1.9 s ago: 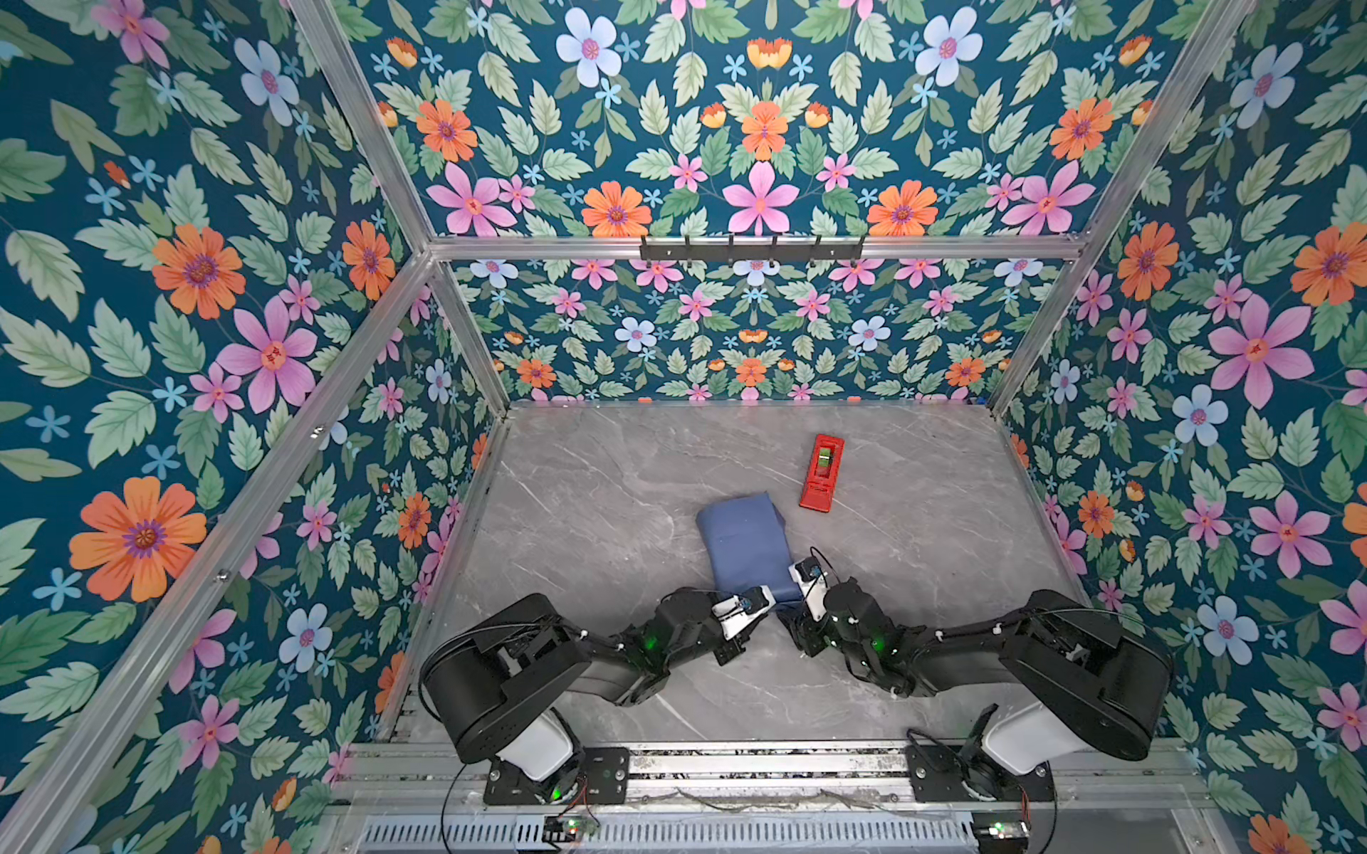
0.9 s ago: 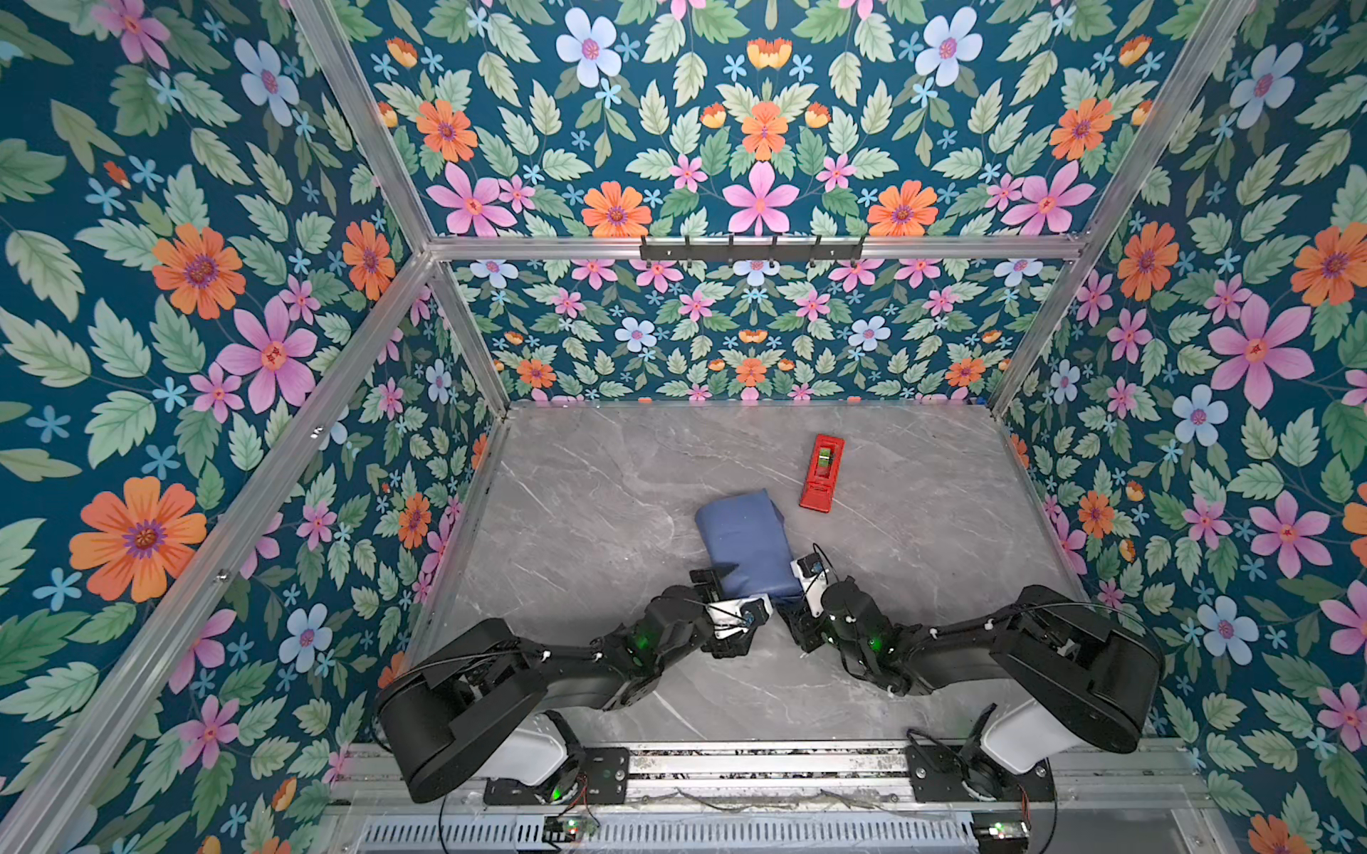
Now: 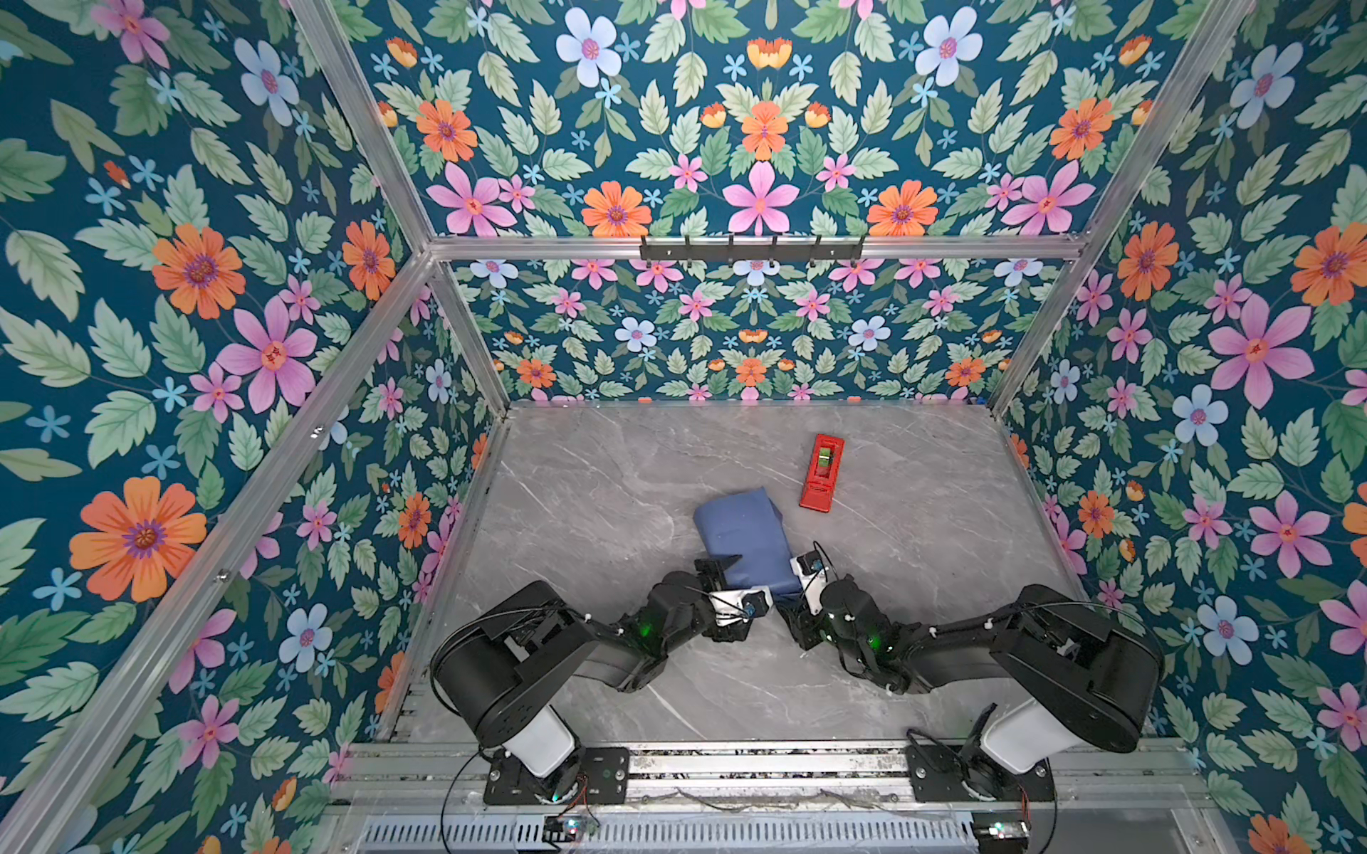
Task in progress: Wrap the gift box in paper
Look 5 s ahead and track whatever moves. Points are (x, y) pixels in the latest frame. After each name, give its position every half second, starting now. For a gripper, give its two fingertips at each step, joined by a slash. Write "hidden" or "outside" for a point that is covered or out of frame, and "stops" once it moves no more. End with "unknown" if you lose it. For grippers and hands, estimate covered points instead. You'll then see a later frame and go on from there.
robot's right gripper: (777, 605)/(798, 594) (776, 603)/(796, 592) (772, 597)/(803, 581) (773, 591)/(808, 574) (801, 547)/(832, 539) (838, 479)/(853, 492) (823, 465)/(833, 477) (819, 470)/(826, 479) stops

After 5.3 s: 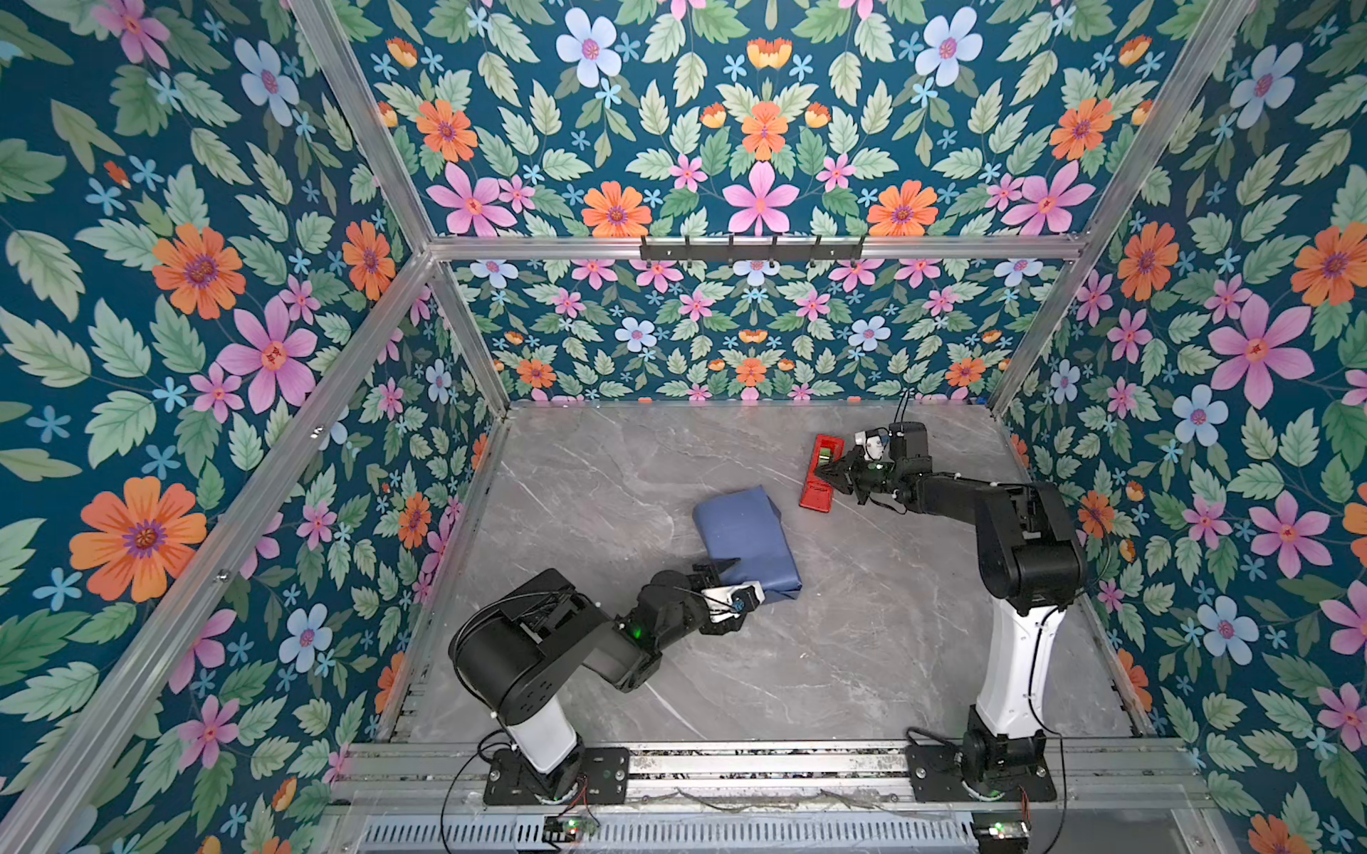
robot's right gripper: (816, 469)/(816, 469) (815, 468)/(815, 469) (808, 495)/(809, 495) (813, 502)/(813, 502) (824, 512)/(824, 512) (796, 566)/(797, 566) (768, 614)/(768, 614) (757, 610)/(757, 610) (757, 606)/(757, 605) stops

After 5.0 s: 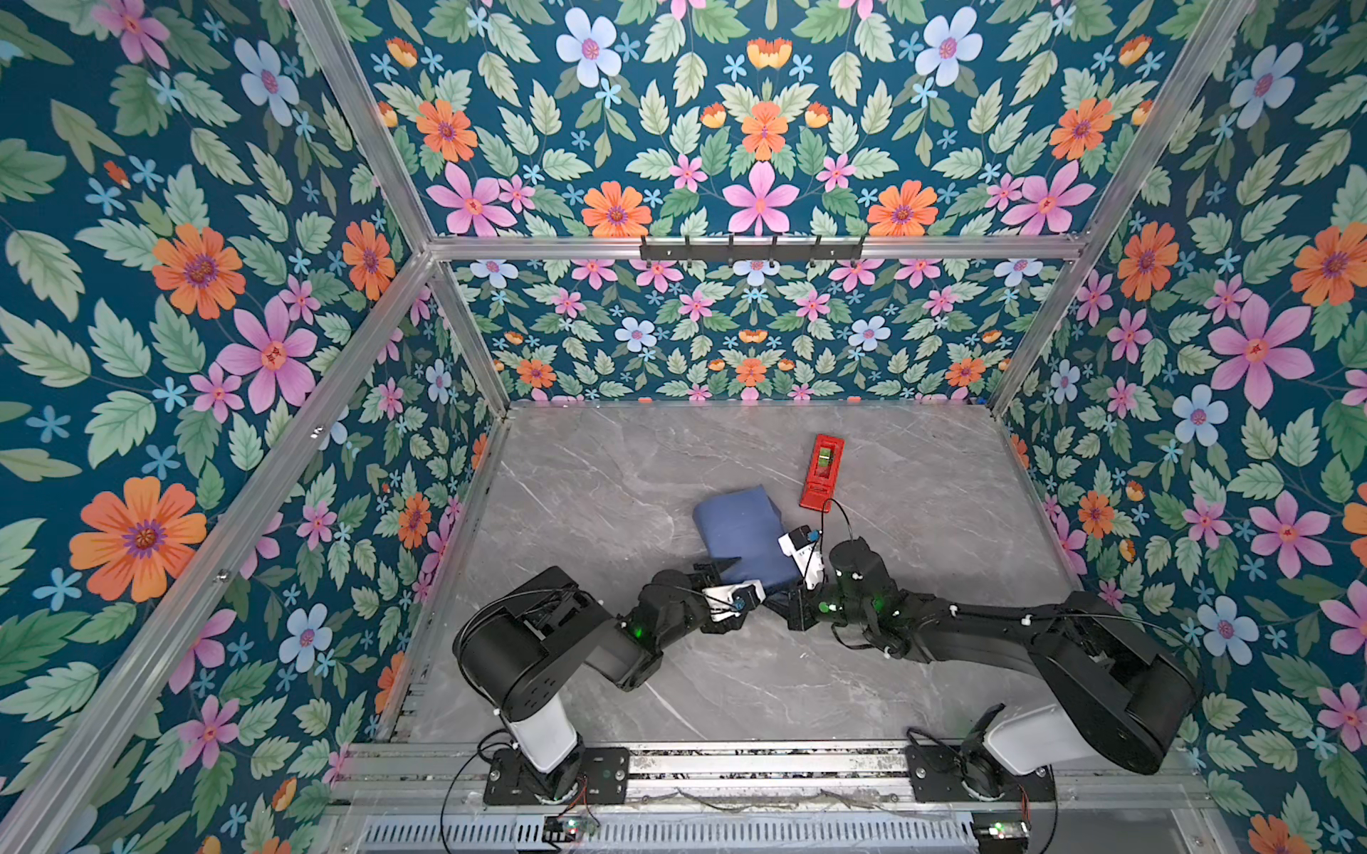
robot's right gripper: (759, 598)/(760, 598) (761, 599)/(761, 599) (761, 597)/(761, 597) (762, 594)/(762, 594) (760, 590)/(762, 591) (760, 589)/(764, 589) (759, 586)/(766, 588) (760, 585)/(770, 589) (765, 588)/(781, 594) (773, 584)/(786, 585) (757, 579)/(760, 580)

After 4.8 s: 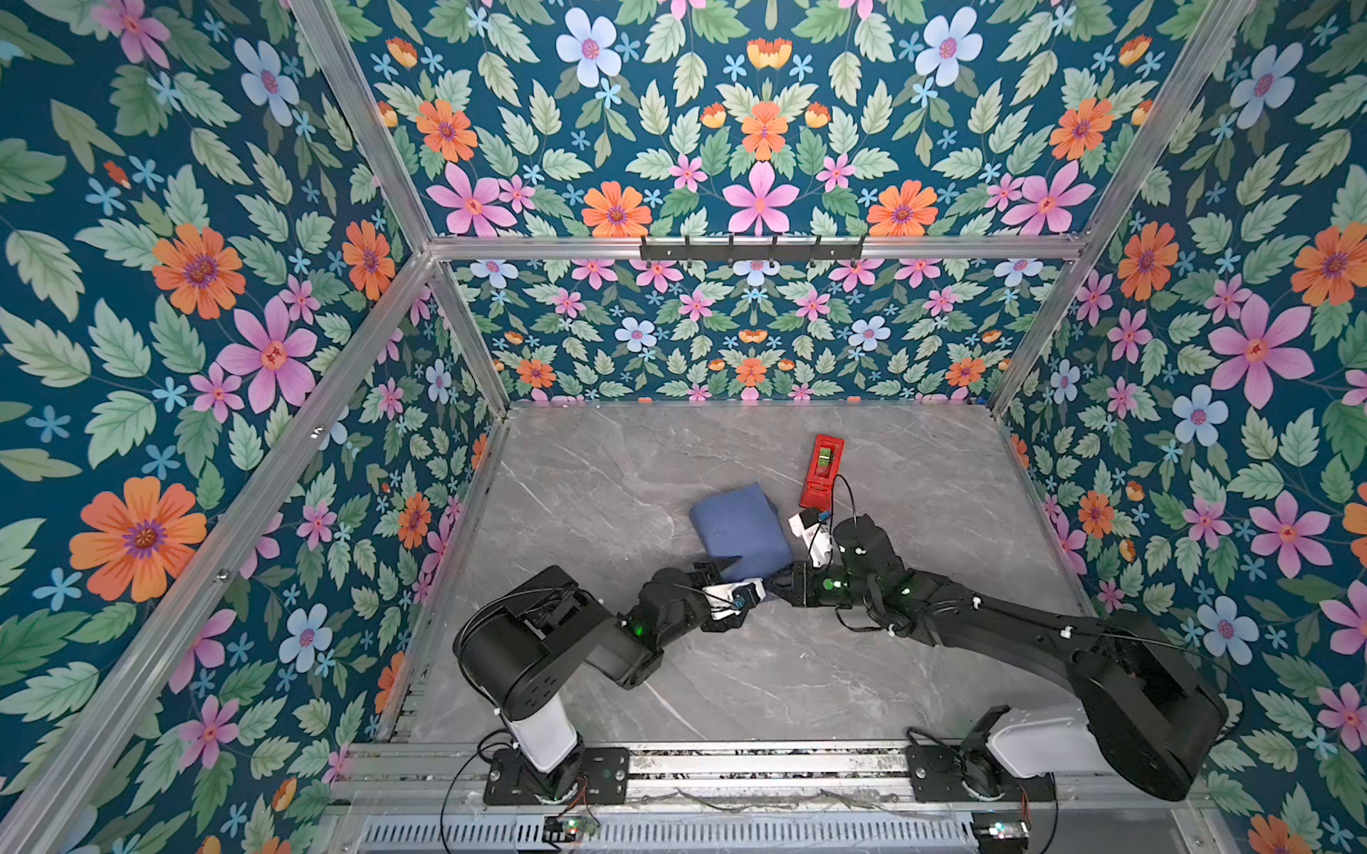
gift box wrapped in blue paper: (745, 538) (745, 538) (745, 538) (745, 538) (745, 538) (745, 538) (747, 541) (748, 544) (750, 554) (755, 567) (759, 549)
robot's left gripper: (739, 559)/(752, 595) (739, 559)/(752, 595) (739, 559)/(752, 596) (739, 559)/(752, 595) (739, 559)/(752, 596) (739, 559)/(753, 595) (746, 555)/(762, 597) (693, 531)/(738, 558) (719, 562)/(744, 557) (713, 554)/(744, 544) (727, 537)/(756, 528)
robot's right gripper: (762, 582)/(765, 582) (758, 574)/(759, 574) (764, 568)/(764, 568) (767, 596)/(769, 596) (764, 591)/(764, 591) (776, 591)/(776, 591) (799, 594)/(800, 594) (794, 540)/(814, 549) (775, 554)/(787, 561) (778, 553)/(801, 567) (771, 519)/(792, 529)

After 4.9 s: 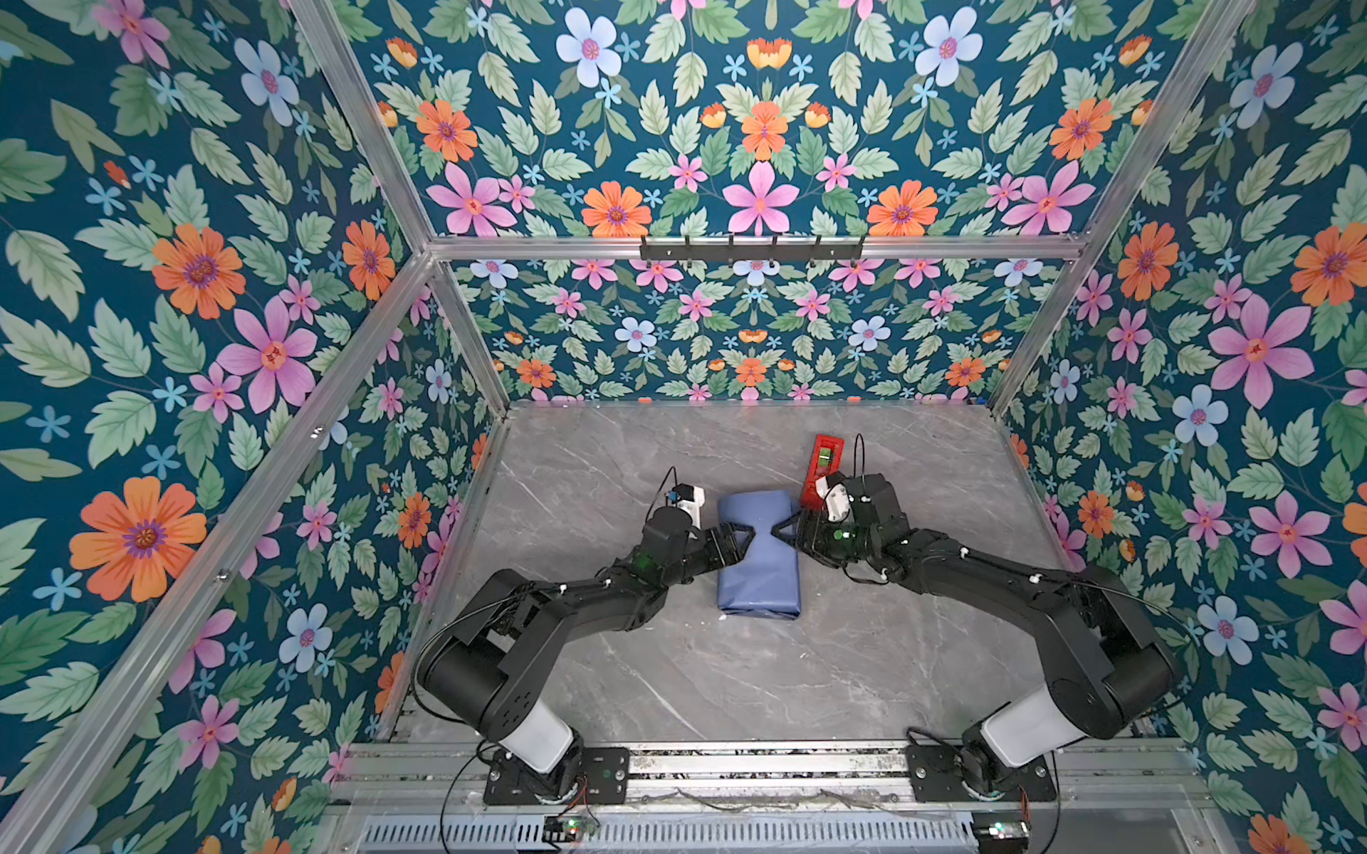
gift box wrapped in blue paper: (758, 553) (761, 535) (761, 530) stops
robot's left gripper: (727, 542)/(756, 532) (729, 521)/(757, 512) (723, 530)/(745, 524) (709, 523)/(742, 517) (702, 515)/(736, 510) (701, 504)/(734, 502) (697, 496)/(727, 496) (706, 493)/(720, 494) stops
robot's right gripper: (771, 530)/(792, 542) (776, 512)/(797, 517) (775, 526)/(794, 528) (779, 524)/(796, 527) (780, 514)/(801, 515) (779, 509)/(798, 508) (788, 508)/(808, 506) (791, 503)/(800, 501) stops

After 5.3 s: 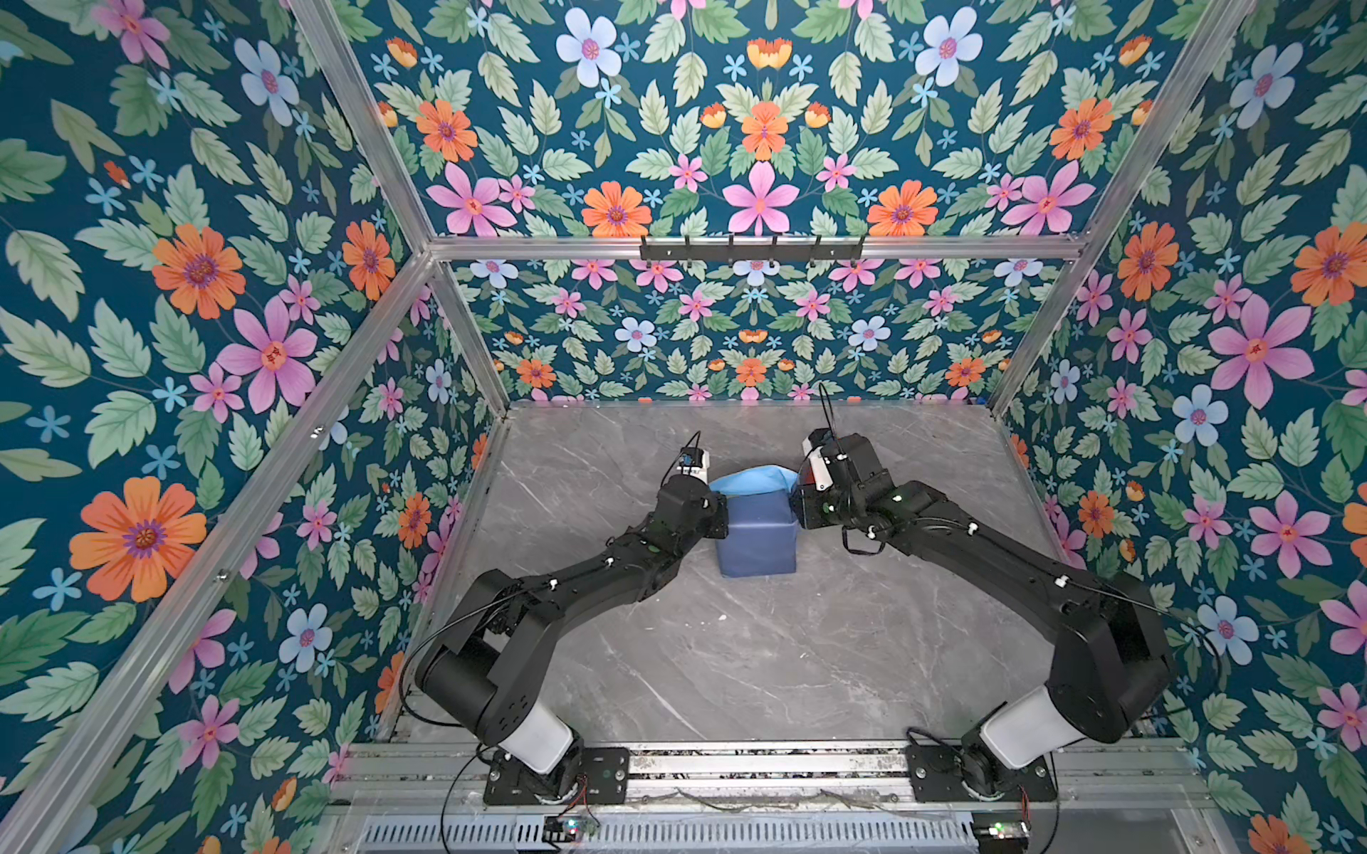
robot's left gripper: (715, 495)/(717, 496) (714, 495)/(718, 496) (714, 495)/(718, 496) (714, 495)/(718, 495) (714, 495)/(718, 495) (707, 494)/(739, 494) (710, 506)/(748, 506) stops

